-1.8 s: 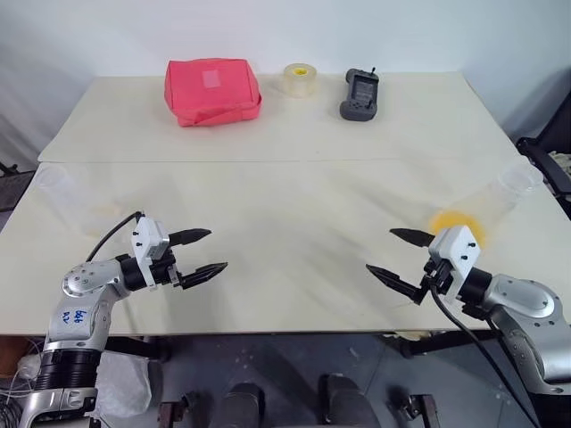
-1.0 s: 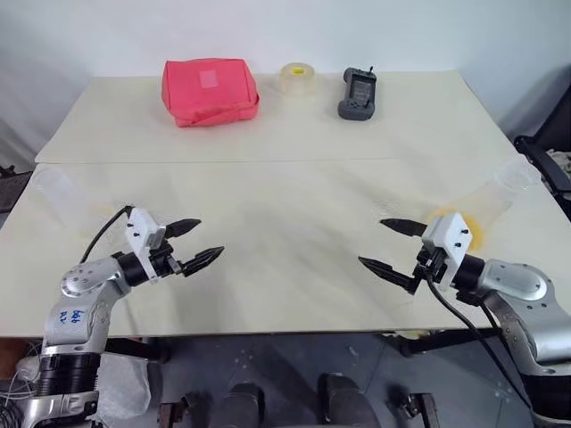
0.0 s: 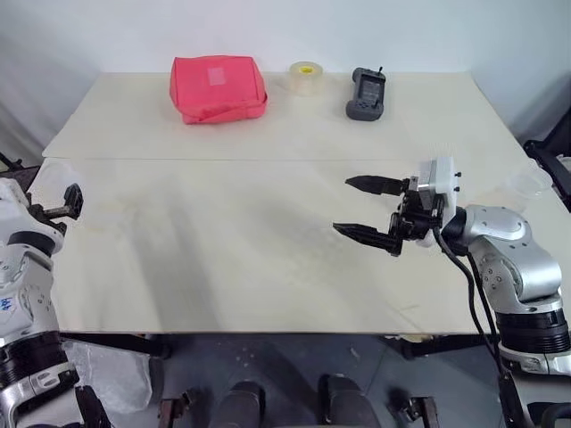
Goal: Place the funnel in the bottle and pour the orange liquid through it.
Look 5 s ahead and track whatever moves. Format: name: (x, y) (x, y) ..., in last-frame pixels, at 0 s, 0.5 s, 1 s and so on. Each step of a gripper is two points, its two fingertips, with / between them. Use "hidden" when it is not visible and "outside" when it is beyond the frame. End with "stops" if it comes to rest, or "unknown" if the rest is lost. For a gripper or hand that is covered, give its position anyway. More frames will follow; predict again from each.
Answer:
small translucent bottle: (79, 202) (79, 202) (70, 159) (188, 160) (286, 199) (296, 216) (293, 215) stops
clear plastic funnel: (123, 218) (117, 221) (145, 216) hidden (150, 185) (137, 184) (127, 184) (124, 185) (125, 185) (127, 184) (130, 184)
left gripper: (29, 185)/(76, 184) (43, 170)/(83, 167) (26, 130)/(72, 125) (173, 131)/(203, 138) (298, 169)/(311, 188) (312, 194)/(320, 224) (279, 196)/(290, 229) (229, 197)/(248, 223) (158, 186)/(193, 197) (92, 169)/(136, 168) (105, 182)/(146, 181)
right gripper: (344, 181)/(332, 225) (359, 184)/(342, 226) (368, 182)/(349, 224) (377, 192)/(359, 236) (393, 205)/(370, 249) (402, 210)/(375, 252) (403, 213)/(377, 255) (395, 209)/(373, 252) (385, 201)/(364, 246) stops

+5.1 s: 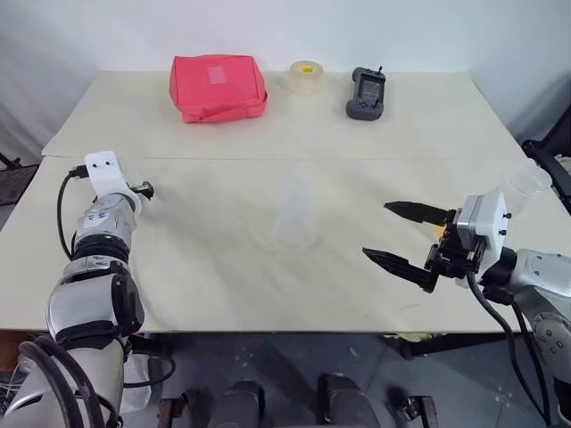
clear plastic funnel: (131, 184) hidden (132, 207) (163, 217) (194, 228) (219, 236) (227, 234) stops
left gripper: (107, 185)/(148, 184) (101, 190)/(139, 189) (95, 200)/(136, 200) (138, 213)/(168, 222) (181, 227)/(201, 244) (212, 235)/(226, 263) (211, 201)/(221, 235) (235, 201)/(233, 239) (240, 207)/(232, 243) (244, 210)/(234, 242) (243, 215)/(237, 233)
right gripper: (383, 205)/(362, 249) (388, 202)/(366, 245) (390, 199)/(368, 242) (386, 199)/(364, 242) (382, 200)/(361, 242) (379, 201)/(359, 243) (380, 198)/(360, 241) (383, 199)/(360, 241) (375, 219)/(357, 265) (362, 236)/(350, 285) (357, 235)/(344, 283)

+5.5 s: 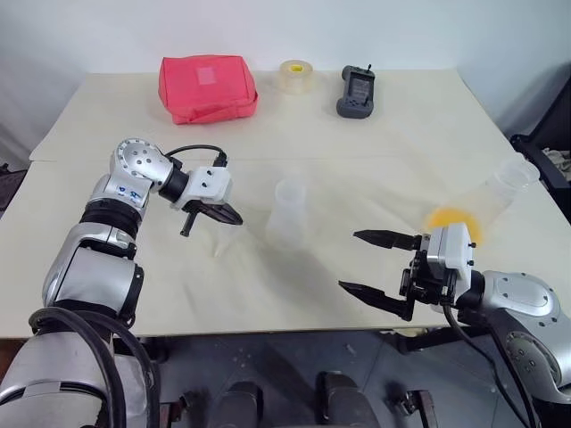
clear plastic funnel: (225, 236) (224, 237) (227, 238) (227, 238) (226, 237) (236, 238) (246, 239) (252, 239) (252, 239) (253, 239) (258, 235)
left gripper: (243, 220)/(241, 224) (231, 211)/(230, 215) (229, 210)/(226, 219) (238, 212)/(230, 235) (241, 213)/(229, 247) (237, 211)/(229, 234) (233, 210)/(229, 220) (233, 206)/(231, 209) (235, 207)/(233, 224) (244, 214)/(241, 237) (248, 225)/(246, 229)
right gripper: (352, 234)/(338, 282) (354, 230)/(338, 276) (345, 228)/(330, 274) (332, 236)/(317, 280) (323, 243)/(308, 284) (332, 240)/(315, 280) (340, 236)/(323, 276) (351, 229)/(332, 269) (357, 226)/(337, 266) (353, 230)/(333, 269) (353, 234)/(332, 272)

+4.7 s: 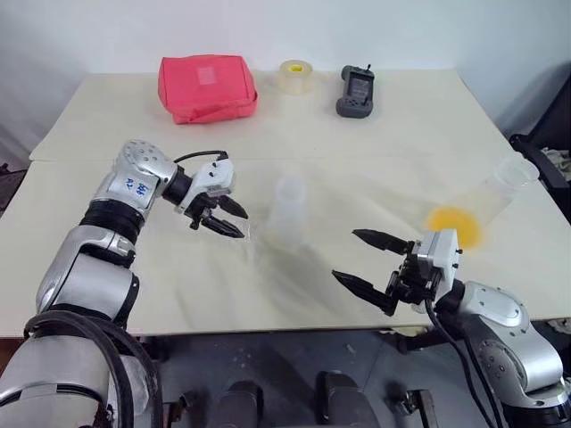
clear plastic funnel: (253, 239) (259, 228) (259, 190) (267, 152) (291, 146) (288, 144) (282, 159) (288, 172) (291, 179) stops
left gripper: (248, 218)/(244, 237) (248, 221)/(246, 225) (246, 187)/(245, 190) (255, 151)/(253, 155) (277, 147)/(277, 152) (277, 145)/(276, 151) (271, 160)/(270, 165) (278, 171)/(274, 182) (292, 151)/(271, 199) (275, 162)/(265, 208) (260, 178)/(261, 217)
right gripper: (352, 231)/(331, 271) (353, 233)/(332, 272) (359, 219)/(336, 258) (366, 199)/(342, 240) (368, 192)/(345, 235) (371, 194)/(347, 236) (371, 196)/(347, 237) (372, 196)/(348, 237) (379, 195)/(352, 235) (448, 196)/(404, 218) (524, 214)/(463, 214)

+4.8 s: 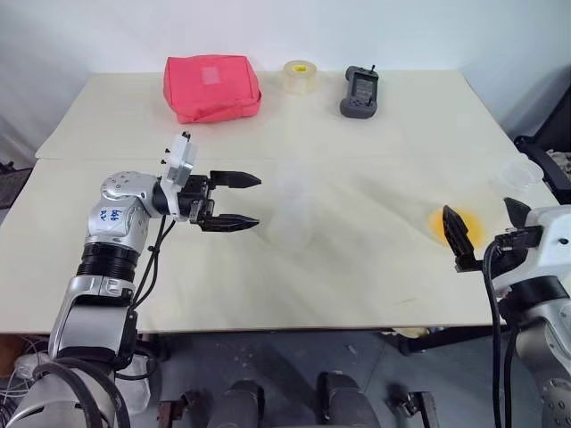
large clear conical flask: (477, 204) (477, 204) (477, 204) (471, 200) (440, 178) (409, 157) (386, 147) (367, 137) (355, 124) (350, 115) (345, 111)
left gripper: (262, 182)/(260, 222) (252, 174)/(259, 210) (228, 177)/(237, 213) (231, 182)/(237, 218) (229, 179)/(235, 216) (227, 175)/(232, 214) (236, 180)/(238, 218) stops
right gripper: (505, 198)/(445, 205) (549, 230)/(488, 222) (546, 205)/(491, 199) (527, 183)/(475, 179) (484, 155)/(433, 154) (440, 128)/(391, 130) (375, 109)/(351, 143) (336, 105)/(331, 147) (314, 109)/(314, 152) (306, 111)/(307, 155) (299, 114)/(304, 158)

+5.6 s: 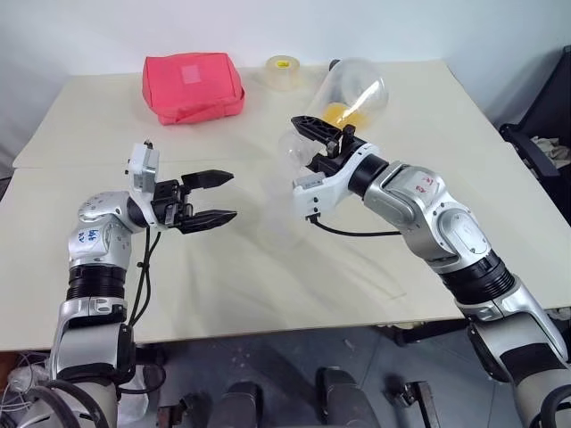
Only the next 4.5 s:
large clear conical flask: (339, 106) (335, 105) (333, 102) (332, 98) (330, 94) (328, 90) stops
left gripper: (235, 176)/(237, 213) (224, 172)/(227, 208) (216, 169)/(219, 204) (215, 172)/(218, 207) (211, 178)/(214, 212) (213, 179)/(216, 213) (221, 182)/(225, 215) (230, 184)/(235, 217) stops
right gripper: (291, 119)/(300, 162) (287, 120)/(298, 163) (284, 120)/(296, 163) (282, 117)/(295, 160) (279, 117)/(293, 160) stops

